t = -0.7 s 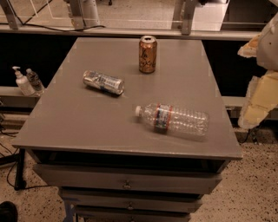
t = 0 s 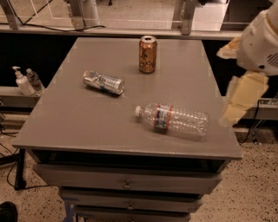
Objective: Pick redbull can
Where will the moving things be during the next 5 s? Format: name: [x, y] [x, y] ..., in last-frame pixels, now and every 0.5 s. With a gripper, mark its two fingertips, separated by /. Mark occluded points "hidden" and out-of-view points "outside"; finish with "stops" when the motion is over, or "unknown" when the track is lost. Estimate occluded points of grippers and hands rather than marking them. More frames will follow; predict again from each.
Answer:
robot gripper: [224, 124]/[218, 54] [191, 122]/[185, 56] [158, 121]/[152, 57] [133, 120]/[128, 60] [127, 113]/[123, 59] [119, 105]/[118, 55] [109, 99]/[111, 53] [100, 95]/[103, 52] [93, 94]/[96, 55] [89, 92]/[91, 61] [86, 85]/[86, 70]

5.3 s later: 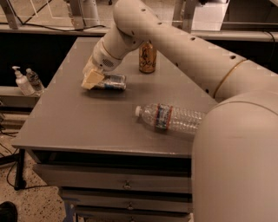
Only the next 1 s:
silver and blue Red Bull can: [106, 81] [102, 77] [97, 68]
robot gripper: [85, 87]/[85, 71] [80, 82]/[80, 66] [74, 74]/[74, 57]

